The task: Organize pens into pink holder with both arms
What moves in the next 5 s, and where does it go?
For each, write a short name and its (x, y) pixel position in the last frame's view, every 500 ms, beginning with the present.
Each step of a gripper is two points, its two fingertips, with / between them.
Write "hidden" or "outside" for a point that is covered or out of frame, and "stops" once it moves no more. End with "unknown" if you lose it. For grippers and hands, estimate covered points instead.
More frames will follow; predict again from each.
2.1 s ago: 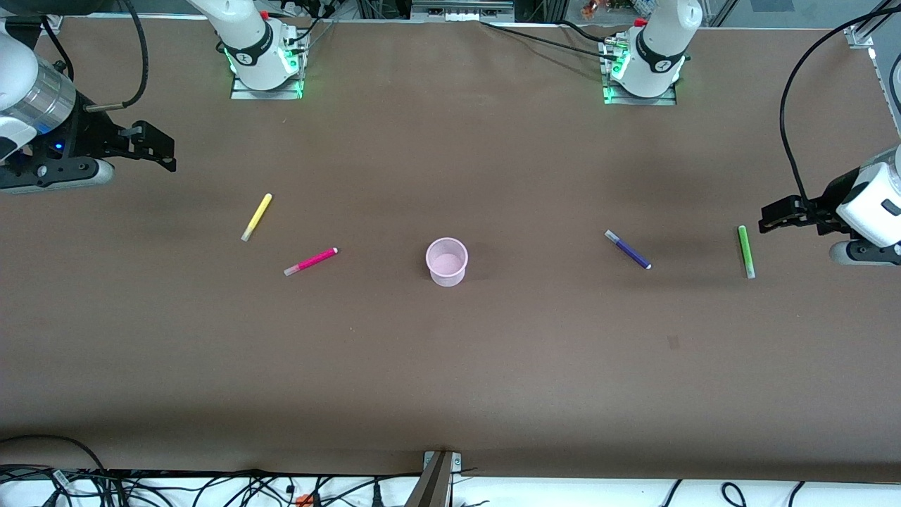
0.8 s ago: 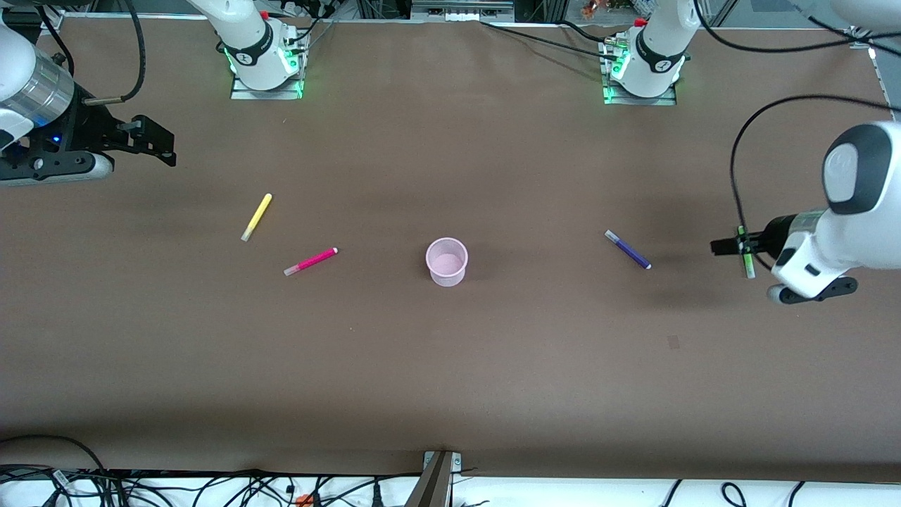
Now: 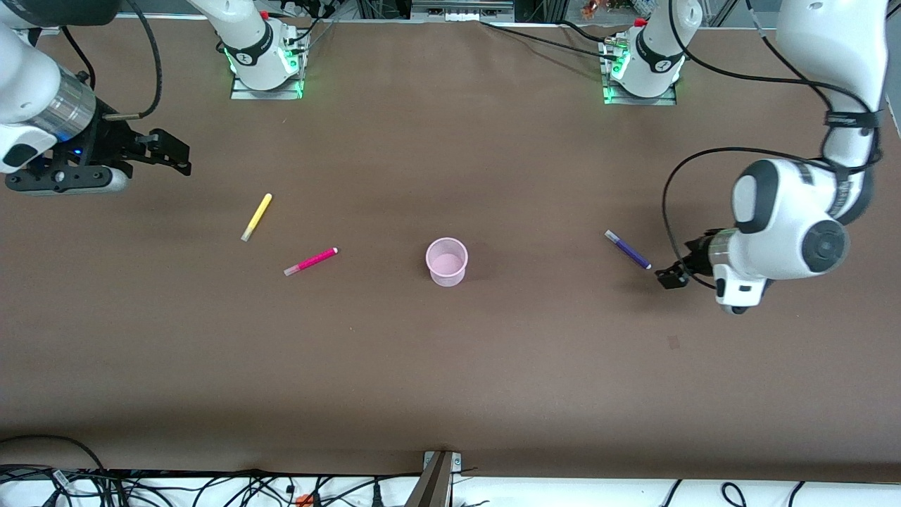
purple pen: (628, 249) (628, 249) (628, 249) (625, 253) (626, 269) (579, 273) (526, 280) (478, 286) (464, 272) (456, 263) (453, 264)
robot's left gripper: (659, 274)/(686, 248) (631, 270)/(650, 242) (623, 264)/(636, 245) (623, 258)/(626, 253) (627, 277)/(631, 271) (577, 279)/(580, 272) (523, 286)/(525, 279) (476, 293)/(481, 287) (466, 277)/(472, 272) (458, 269)/(463, 264) (456, 277)/(471, 264)
robot's right gripper: (133, 173)/(186, 171) (139, 173)/(192, 170) (144, 176)/(196, 173) (149, 176)/(201, 174) (151, 176)/(202, 174) (153, 176)/(205, 174) (155, 176)/(207, 174) (175, 178)/(225, 179) (203, 184)/(249, 193) (261, 217)/(295, 240) (300, 232)/(323, 261)

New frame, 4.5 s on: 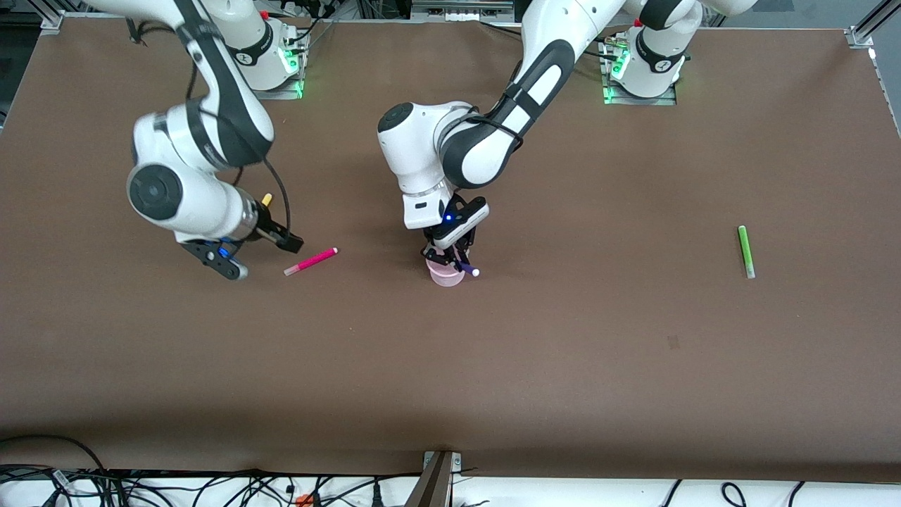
pink pen: (311, 261) (311, 261) (311, 261) (311, 261) (312, 262) (313, 269) (350, 259) (403, 248) (457, 240) (460, 249) (456, 255)
robot's left gripper: (458, 269)/(463, 264) (456, 277)/(471, 264) (502, 301)/(530, 273) (645, 278)/(687, 255) (725, 262)/(776, 258) (720, 242)/(770, 243) (717, 231)/(766, 234) stops
robot's right gripper: (262, 218)/(296, 241) (301, 232)/(323, 261) (317, 236)/(336, 261) (324, 242)/(339, 263) (325, 248)/(337, 262) (331, 254)/(334, 259) (367, 237)/(371, 243) (440, 228)/(443, 235) (484, 227)/(485, 234) (480, 237)/(481, 244) (475, 238)/(477, 257)

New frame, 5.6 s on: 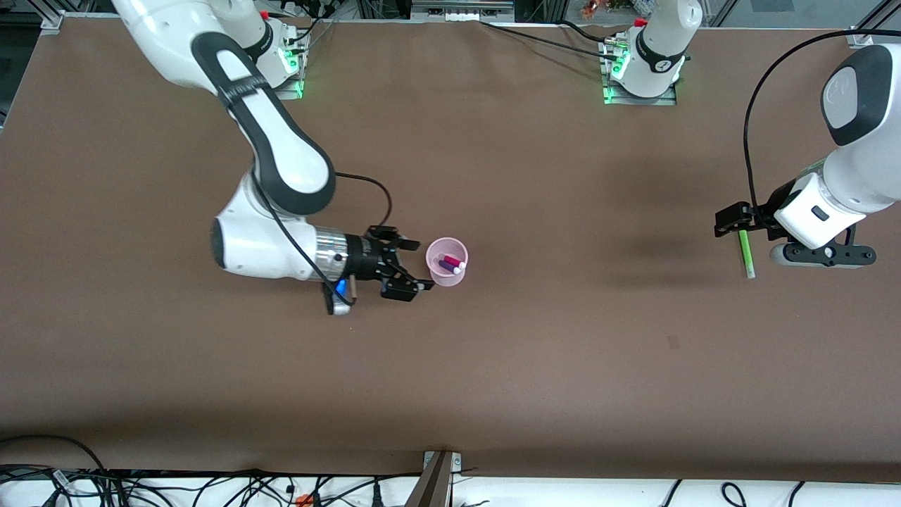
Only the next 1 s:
robot's right gripper: (415, 248)/(429, 283) (326, 236)/(359, 257) (206, 199)/(253, 206)

